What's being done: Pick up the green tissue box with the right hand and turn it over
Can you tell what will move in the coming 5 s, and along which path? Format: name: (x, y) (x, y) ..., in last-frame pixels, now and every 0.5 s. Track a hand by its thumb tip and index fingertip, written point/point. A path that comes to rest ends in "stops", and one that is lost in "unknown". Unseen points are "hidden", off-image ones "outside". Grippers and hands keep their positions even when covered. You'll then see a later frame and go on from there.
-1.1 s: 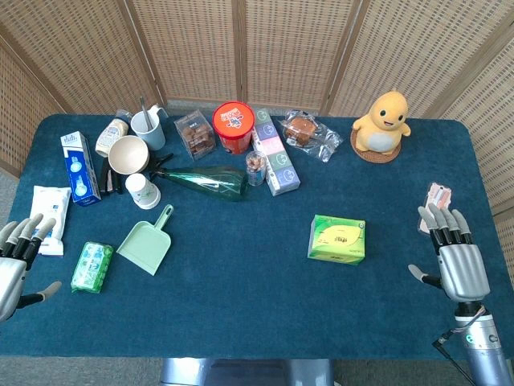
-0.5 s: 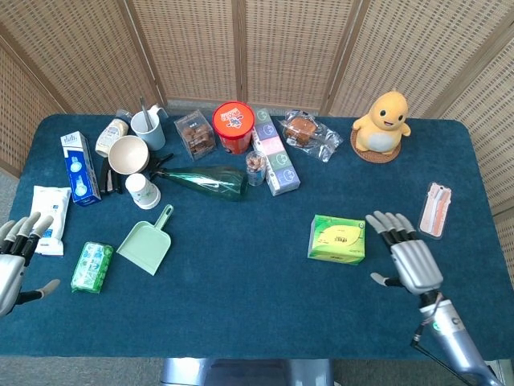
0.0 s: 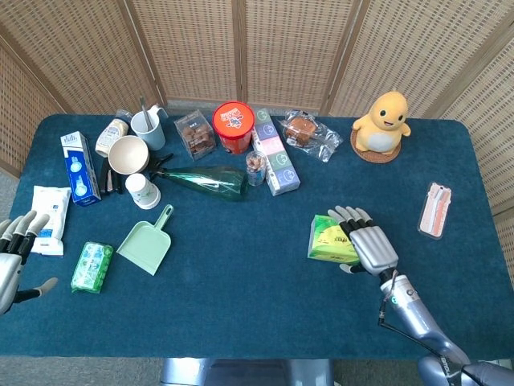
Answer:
green and yellow tissue box: (337, 240) (336, 244) (323, 262) (327, 274) (339, 245) (344, 231) (344, 225) (344, 224) (343, 228) (340, 246) (340, 246)
right robot hand: (341, 266)/(330, 211) (340, 264)/(330, 224) (328, 277)/(320, 245) (331, 281)/(319, 248) (344, 251)/(331, 197) (349, 226)/(342, 169) (341, 225)/(332, 167) (341, 241)/(331, 184) (338, 247)/(329, 203) (334, 256)/(325, 223) (337, 254)/(324, 211)

